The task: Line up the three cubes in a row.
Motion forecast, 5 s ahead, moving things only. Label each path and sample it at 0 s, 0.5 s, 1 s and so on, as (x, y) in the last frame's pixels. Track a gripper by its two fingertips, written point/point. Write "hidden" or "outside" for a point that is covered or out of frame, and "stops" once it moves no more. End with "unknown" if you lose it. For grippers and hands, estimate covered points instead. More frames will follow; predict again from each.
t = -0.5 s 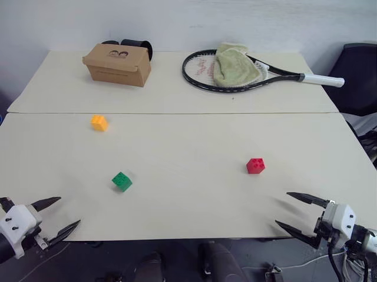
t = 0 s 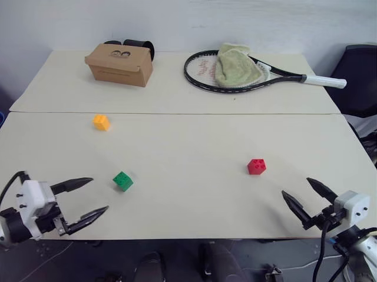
red cube: (257, 167) (255, 166) (254, 164) (242, 164) (227, 170) (215, 175) stops
green cube: (123, 181) (122, 182) (120, 182) (120, 183) (120, 183) (120, 183) (120, 181) (120, 180) (132, 177) (156, 176) (179, 175)
left gripper: (94, 179)/(109, 206) (105, 177)/(119, 205) (117, 175)/(128, 204) (112, 176)/(125, 205) (91, 184)/(108, 209) (51, 202)/(75, 219) (77, 191)/(97, 204) (104, 180)/(118, 189) (125, 173)/(136, 182) (145, 170)/(151, 184) (166, 167)/(166, 186)
right gripper: (306, 178)/(282, 190) (286, 172)/(266, 180) (267, 165)/(250, 169) (249, 159)/(238, 166) (236, 154)/(231, 171) (238, 145)/(236, 172) (237, 152)/(235, 182) (237, 159)/(234, 192) (240, 166)/(237, 200) (246, 169)/(241, 203) (252, 172)/(245, 206)

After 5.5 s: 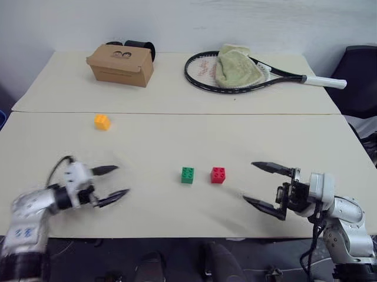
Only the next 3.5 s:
yellow cube: (103, 122) (111, 119) (101, 122) (101, 122) (111, 151) (138, 170) (147, 175) (148, 176)
left gripper: (119, 167)/(130, 189) (44, 156)/(72, 157) (91, 110)/(112, 110) (95, 120)/(111, 122) (113, 144)/(119, 157) (142, 162)/(144, 178) (151, 165)/(149, 185) (151, 163)/(147, 189)
right gripper: (251, 163)/(242, 196) (247, 150)/(236, 178) (252, 152)/(238, 179) (259, 150)/(242, 176) (257, 152)/(242, 180) (256, 153)/(242, 182) stops

